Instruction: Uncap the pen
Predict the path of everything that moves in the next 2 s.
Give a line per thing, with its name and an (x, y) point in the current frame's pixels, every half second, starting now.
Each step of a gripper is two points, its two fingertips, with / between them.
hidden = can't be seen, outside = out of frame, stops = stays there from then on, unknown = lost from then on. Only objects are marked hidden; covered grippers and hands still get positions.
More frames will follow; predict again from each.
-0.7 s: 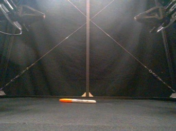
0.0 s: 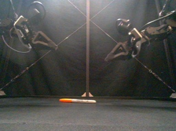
marker pen with orange cap: (78, 101) (78, 101) (78, 101) (81, 97) (84, 82)
robot's left gripper: (59, 46)/(59, 45) (60, 58)/(60, 52) (60, 61)/(60, 56) (71, 61)/(72, 56) (73, 71)/(74, 69)
robot's right gripper: (106, 57)/(106, 57) (88, 84)/(92, 87) (86, 100)/(89, 100) (92, 95)/(92, 95) (95, 77)/(95, 78)

